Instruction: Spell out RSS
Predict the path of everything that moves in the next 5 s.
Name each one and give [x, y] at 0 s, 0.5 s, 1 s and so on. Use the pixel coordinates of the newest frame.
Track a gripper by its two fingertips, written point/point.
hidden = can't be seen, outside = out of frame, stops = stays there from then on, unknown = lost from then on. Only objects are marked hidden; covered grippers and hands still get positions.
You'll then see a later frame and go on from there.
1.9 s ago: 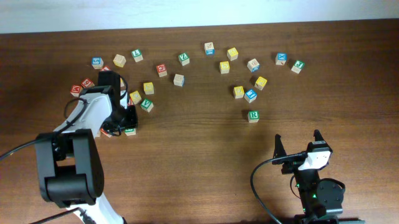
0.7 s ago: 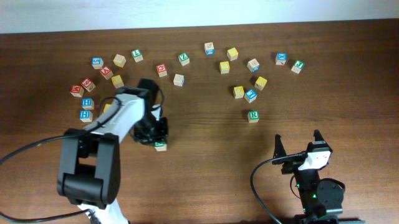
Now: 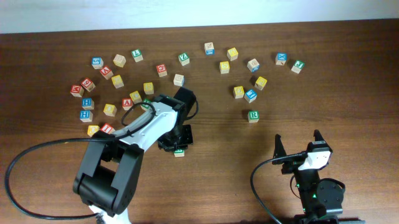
green R block: [179, 151] [178, 150] [182, 143] stops
robot's left gripper: [176, 150]/[181, 149] [175, 149]/[180, 149] [179, 142]/[184, 141] [177, 141]/[187, 140] [174, 138]/[187, 137] [154, 95]/[175, 89] [106, 100]/[133, 86] [103, 92]/[130, 79] [103, 94]/[130, 81] [104, 99]/[131, 87] [95, 110]/[122, 97]

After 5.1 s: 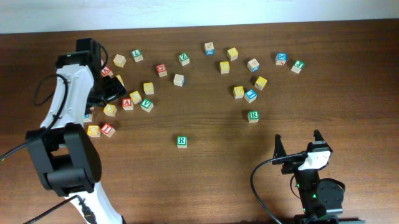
robot's left gripper: [92, 112]/[118, 98] [93, 112]/[119, 97] [138, 102]/[164, 94] [118, 106]/[146, 96] [85, 121]/[112, 105] stops
robot's right gripper: [278, 136]/[310, 133] [278, 136]/[310, 133] [278, 136]/[310, 133] [278, 136]/[310, 133] [278, 136]/[310, 133] [276, 136]/[307, 131] [255, 165]/[277, 135] [292, 168]/[332, 136] [274, 117]/[307, 86] [245, 98]/[267, 73] [228, 78]/[254, 65]

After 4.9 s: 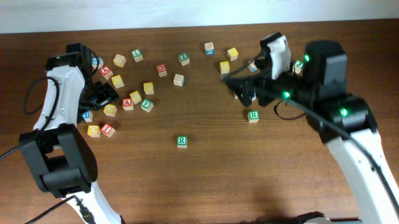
robot's right gripper: [228, 81]/[253, 66] [212, 81]/[231, 71] [197, 94]/[224, 88] [198, 70]/[227, 63] [204, 63]/[229, 55] [212, 66]/[234, 61] [217, 69]/[234, 67] [216, 70]/[231, 68] [217, 68]/[227, 67] [218, 68]/[225, 67] [224, 68]/[227, 68]

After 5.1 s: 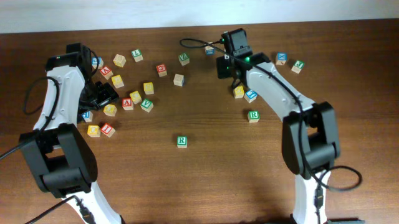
robot's right gripper: [225, 66]/[229, 65] [213, 115]/[217, 114] [195, 144]/[199, 143] [197, 142]/[200, 142] [196, 143]/[201, 143] [192, 147]/[199, 147] [192, 146]/[199, 146] [191, 144]/[200, 143] [191, 144]/[200, 143] [193, 126]/[204, 125] [253, 87]/[282, 93]

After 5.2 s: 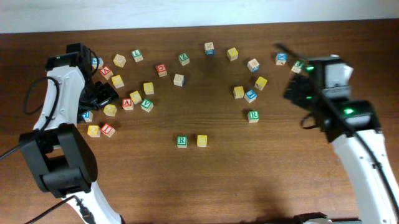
robot's left gripper: [86, 121]/[112, 105] [86, 121]/[112, 105] [100, 120]/[124, 103] [117, 75]/[143, 66] [128, 56]/[162, 56] [140, 66]/[169, 66] [134, 84]/[158, 81] [142, 86]/[159, 84] [145, 89]/[156, 88] stops
robot's right gripper: [297, 85]/[328, 101] [355, 102]/[383, 128] [359, 103]/[386, 130] stops

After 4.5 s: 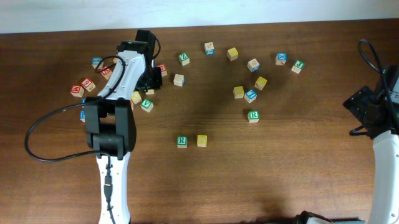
yellow S block: [148, 88] [148, 88] [148, 88] [148, 88] [147, 89] [147, 89] [148, 88] [159, 86] [173, 83] [194, 97] [213, 121]
robot's left gripper: [145, 89]/[155, 88] [143, 90]/[155, 89] [143, 88]/[155, 87] [143, 88]/[154, 87] [141, 89]/[151, 88] [143, 89]/[149, 89] [145, 91]/[151, 90] [150, 71]/[156, 69] [174, 61]/[181, 60] [186, 99]/[194, 99] [213, 125]/[220, 125]

